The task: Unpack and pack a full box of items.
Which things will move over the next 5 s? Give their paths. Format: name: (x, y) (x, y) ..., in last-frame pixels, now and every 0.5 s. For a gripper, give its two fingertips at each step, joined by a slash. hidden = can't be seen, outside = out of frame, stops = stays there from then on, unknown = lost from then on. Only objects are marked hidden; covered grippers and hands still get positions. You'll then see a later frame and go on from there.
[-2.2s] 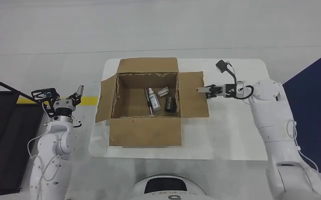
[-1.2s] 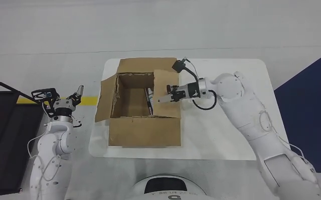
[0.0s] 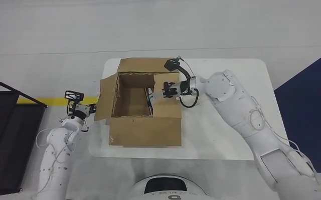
brown cardboard box: (143, 102) (148, 104) (153, 106) (153, 106) (153, 106) (153, 106) (153, 106) (152, 104) (153, 111) (153, 114) (153, 114)
clear packing tape strip: (189, 102) (193, 102) (198, 101) stops
robot's left gripper: (76, 95)/(103, 100) (77, 84)/(99, 94) (96, 81)/(122, 97) (98, 82)/(124, 96) (99, 84)/(126, 96) (94, 83)/(123, 94) (94, 83)/(123, 94) (94, 83)/(123, 94) (97, 82)/(124, 95) (86, 75)/(115, 83) (99, 85)/(124, 92)
robot's right gripper: (152, 97)/(166, 87) (152, 97)/(166, 87) (152, 97)/(166, 87) (152, 97)/(166, 87) (152, 95)/(165, 86) (179, 81)/(178, 74) (180, 50)/(189, 62) (171, 44)/(173, 62) (169, 46)/(169, 63) (163, 57)/(167, 70) (170, 50)/(172, 60)

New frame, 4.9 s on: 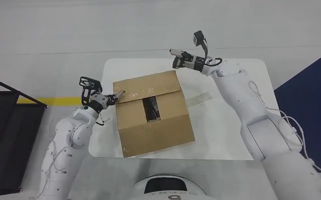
brown cardboard box: (153, 114) (153, 114) (155, 113) (159, 111) (159, 111) (159, 111) (157, 112) (156, 112) (154, 106) (154, 109) (153, 112)
robot's left gripper: (99, 83)/(125, 92) (107, 88)/(128, 90) (118, 83)/(138, 84) stops
robot's right gripper: (170, 50)/(172, 61) (172, 48)/(174, 56) (178, 53)/(179, 57) (179, 53)/(180, 56) (191, 62)/(185, 64) (203, 106)/(199, 104) (196, 123)/(192, 123) (200, 118)/(195, 123) (193, 129)/(184, 134) (211, 108)/(193, 119) (196, 119)/(192, 127)

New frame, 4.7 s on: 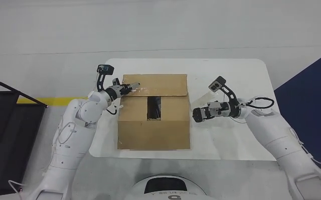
brown cardboard box: (154, 112) (152, 112) (149, 112) (148, 111) (148, 110) (149, 102) (149, 102) (149, 102) (153, 102) (158, 103) (159, 103)
clear packing tape strip: (202, 100) (200, 102) (198, 105) (198, 105) (198, 105) (198, 105) (198, 105) (198, 105) (199, 105) (202, 105) (203, 105)
robot's left gripper: (118, 82)/(140, 84) (118, 82)/(140, 84) (118, 82)/(140, 84) (118, 82)/(140, 84) (118, 82)/(140, 84) (117, 79)/(138, 80) (97, 75)/(118, 74) (96, 84)/(117, 82) (105, 85)/(127, 87) (111, 85)/(133, 87) (100, 75)/(122, 76)
robot's right gripper: (208, 105)/(192, 115) (191, 121)/(186, 130) (199, 113)/(185, 128) (190, 128)/(183, 141) (185, 128)/(173, 139) (193, 114)/(174, 128) (194, 100)/(174, 110) (190, 87)/(174, 96) (185, 81)/(174, 91) (191, 84)/(181, 94) (191, 85)/(182, 95)

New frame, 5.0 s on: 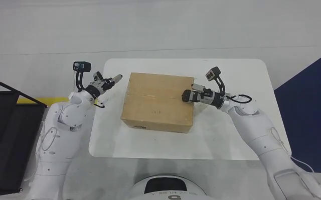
clear packing tape strip: (203, 105) (203, 105) (203, 105) (203, 105) (203, 105) (203, 105) (203, 105) (203, 105) (203, 105) (203, 105) (204, 98)
robot's left gripper: (100, 75)/(122, 76) (110, 75)/(130, 85) (115, 78)/(134, 87) (124, 89)/(129, 88) (127, 96)/(120, 81) (132, 95)/(128, 81) stops
robot's right gripper: (191, 85)/(182, 95) (196, 82)/(186, 92) (200, 80)/(190, 89) (198, 79)/(189, 87) (197, 81)/(190, 89) (198, 84)/(190, 91) (218, 84)/(203, 88) (230, 86)/(215, 85) (231, 88)/(221, 85) (195, 113)/(215, 103) (189, 107)/(209, 97)

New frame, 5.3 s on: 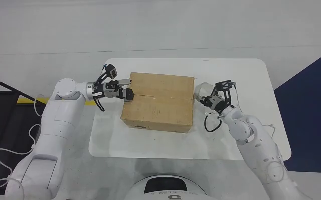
clear packing tape strip: (204, 90) (207, 95) (206, 113) (205, 111) (205, 103) (204, 96) (199, 92) (182, 94) (167, 97) stops
robot's right gripper: (191, 95)/(211, 89) (210, 93)/(229, 91) (201, 114)/(222, 105) (188, 118)/(209, 105) (189, 104)/(208, 93) (192, 100)/(212, 92) (189, 95)/(212, 87) (171, 94)/(200, 83) (146, 95)/(175, 82) (140, 92)/(174, 79) (166, 92)/(199, 83)

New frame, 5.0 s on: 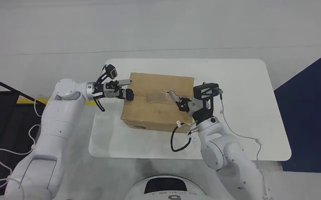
clear packing tape strip: (167, 98) (167, 98) (167, 98) (166, 98) (161, 98) stops
robot's left gripper: (133, 95)/(130, 80) (133, 95)/(130, 80) (133, 95)/(130, 80) (133, 95)/(130, 80) (133, 95)/(130, 80) (133, 95)/(130, 80) (125, 90)/(119, 74) (120, 96)/(114, 81) (118, 100)/(115, 86) (122, 93)/(122, 91) (122, 89)/(122, 89)
robot's right gripper: (166, 92)/(199, 83) (150, 99)/(175, 88) (150, 91)/(174, 85) (152, 94)/(174, 93) (131, 93)/(153, 91) (127, 81)/(144, 82) (145, 87)/(159, 90) (144, 84)/(159, 88) (144, 83)/(159, 87) (145, 83)/(159, 87) (150, 83)/(162, 87)

